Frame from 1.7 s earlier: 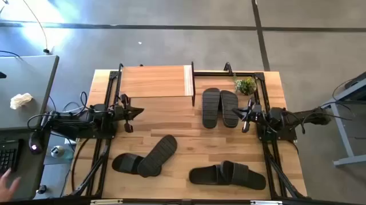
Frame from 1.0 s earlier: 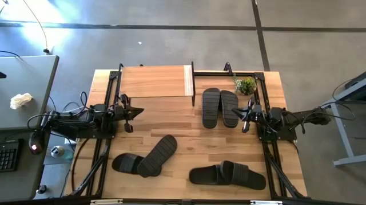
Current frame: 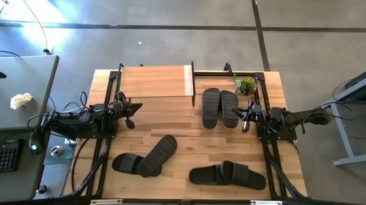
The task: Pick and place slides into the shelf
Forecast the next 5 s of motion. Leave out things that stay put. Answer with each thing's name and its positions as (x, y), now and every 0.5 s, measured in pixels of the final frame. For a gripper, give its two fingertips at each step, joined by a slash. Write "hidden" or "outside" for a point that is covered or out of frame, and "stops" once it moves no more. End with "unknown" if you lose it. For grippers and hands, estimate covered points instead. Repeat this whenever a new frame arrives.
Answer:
black slide sandal: (243, 175) (243, 175) (243, 175) (243, 175) (243, 175) (243, 175) (243, 175) (243, 175) (242, 175) (239, 173) (237, 170)
robot's left gripper: (143, 105)/(143, 105) (132, 103)/(132, 103) (128, 104)/(128, 104) (120, 102)/(120, 102) (157, 138)/(157, 138) (163, 149)/(163, 149) (164, 149)/(164, 149) (164, 149)/(164, 149) (165, 148)/(165, 148) (166, 147)/(166, 147) (168, 144)/(168, 144)
robot's right gripper: (231, 109)/(231, 109) (239, 103)/(239, 103) (255, 89)/(255, 89) (253, 102)/(253, 102) (230, 152)/(230, 152) (250, 166)/(250, 166) (249, 173)/(253, 171) (245, 180)/(250, 177) (238, 181)/(242, 178) (235, 178)/(237, 177) (235, 177)/(235, 177)

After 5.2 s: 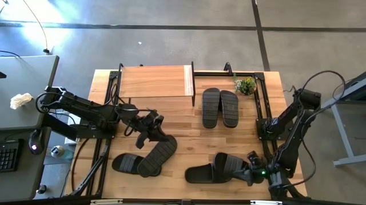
black slide sandal: (236, 169) (234, 134) (217, 105) (185, 81) (171, 75) (167, 76) (166, 76) (165, 76) (163, 76) (162, 72) (158, 81)
robot's left gripper: (170, 141)/(170, 141) (175, 120)/(175, 120) (176, 112)/(176, 113) (177, 102)/(177, 108) (174, 93)/(176, 99) (176, 91)/(179, 99) (178, 91)/(180, 95) (178, 91)/(179, 92) (178, 91)/(178, 92) (173, 92)/(173, 93) (157, 108)/(158, 108)
robot's right gripper: (234, 173)/(234, 173) (230, 141)/(230, 140) (214, 111)/(214, 111) (179, 86)/(179, 86) (166, 83)/(166, 83) (163, 85)/(163, 85) (163, 85)/(163, 85) (163, 87)/(163, 87) (159, 96)/(160, 93) (170, 103)/(171, 98) (190, 108)/(191, 102)

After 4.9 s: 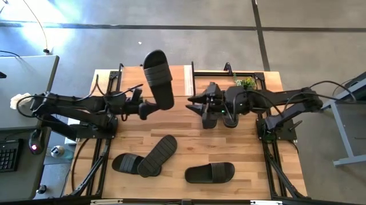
black slide sandal: (159, 80) (156, 84) (155, 85) (154, 84) stops
robot's left gripper: (161, 106)/(161, 107) (152, 107)/(152, 107) (148, 103)/(149, 102) (150, 105)/(151, 104) (150, 100)/(151, 99) (149, 99)/(151, 98) (148, 102)/(152, 98) (145, 107)/(148, 104) (140, 116)/(141, 116) (145, 123)/(146, 124) (149, 125)/(150, 127)
robot's right gripper: (187, 106)/(188, 101) (194, 117)/(195, 112) (196, 122)/(197, 117) (197, 122)/(198, 117) (192, 127)/(193, 122) (191, 129)/(192, 124) (191, 129)/(192, 124) (196, 136)/(197, 132) (219, 151)/(221, 147) (221, 170)/(223, 167) (224, 170)/(227, 169)

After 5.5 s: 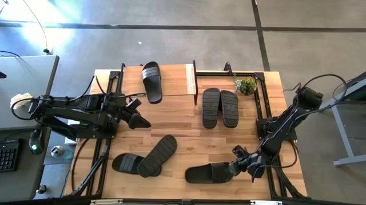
black slide sandal: (210, 173) (209, 173) (207, 172) (204, 172) (204, 171) (203, 171) (204, 157) (200, 146) (195, 137) (190, 127) (188, 121)
robot's left gripper: (150, 124)/(152, 126) (150, 124)/(152, 126) (151, 124)/(152, 126) (151, 124)/(152, 126) (151, 124)/(152, 126) (151, 124)/(152, 126) (150, 127)/(150, 131) (159, 135)/(157, 138) (168, 137)/(166, 140) (170, 136)/(169, 140) (172, 132)/(172, 135)
robot's right gripper: (225, 171)/(228, 170) (222, 175)/(225, 174) (218, 172)/(220, 170) (215, 171)/(217, 170) (216, 168)/(216, 168) (214, 168)/(214, 168) (216, 157)/(216, 157) (213, 140)/(213, 140) (205, 130)/(205, 130) (199, 123)/(199, 123) (198, 119)/(198, 119)

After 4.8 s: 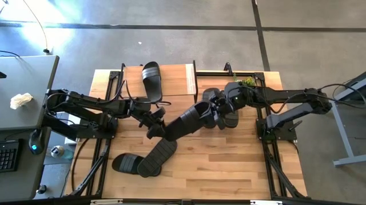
black slide sandal: (188, 121) (188, 121) (190, 114) (188, 99) (184, 82) (183, 78) (182, 76) stops
robot's left gripper: (172, 133)/(171, 137) (173, 132)/(172, 133) (175, 129)/(175, 130) (180, 112)/(180, 112) (180, 101)/(180, 102) (179, 98)/(179, 98) (179, 98)/(179, 99) (179, 98)/(179, 99) (180, 101)/(180, 102) (180, 105)/(180, 108) (167, 107)/(166, 110)
robot's right gripper: (198, 119)/(198, 119) (198, 119)/(198, 119) (205, 115)/(205, 112) (221, 106)/(223, 103) (205, 106)/(206, 104) (185, 100)/(186, 98) (185, 101)/(186, 99) (185, 98)/(186, 96) (185, 97)/(186, 97) (186, 95)/(187, 94) (193, 91)/(193, 91)

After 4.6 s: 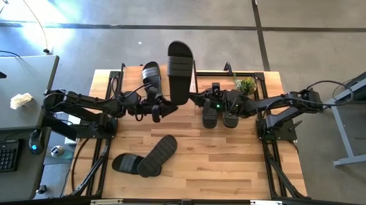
black slide sandal: (180, 72) (180, 75) (179, 78) (178, 81) (180, 81) (183, 82) (184, 82) (185, 84) stops
robot's left gripper: (179, 105)/(179, 109) (165, 108)/(163, 112) (161, 114)/(159, 118) (161, 116)/(159, 119) (161, 116)/(159, 119) (161, 115)/(160, 118) (162, 110)/(162, 113) (153, 90)/(155, 94) (146, 85)/(149, 89) (145, 78)/(147, 82) (146, 78)/(148, 82)
robot's right gripper: (188, 93)/(188, 93) (193, 92)/(193, 92) (187, 98)/(188, 98) (185, 95)/(185, 96) (186, 94)/(187, 95) (188, 93)/(190, 95) (188, 97)/(190, 99) (191, 101)/(193, 103) (194, 106)/(196, 106) (197, 117)/(199, 114) (199, 115)/(200, 112)

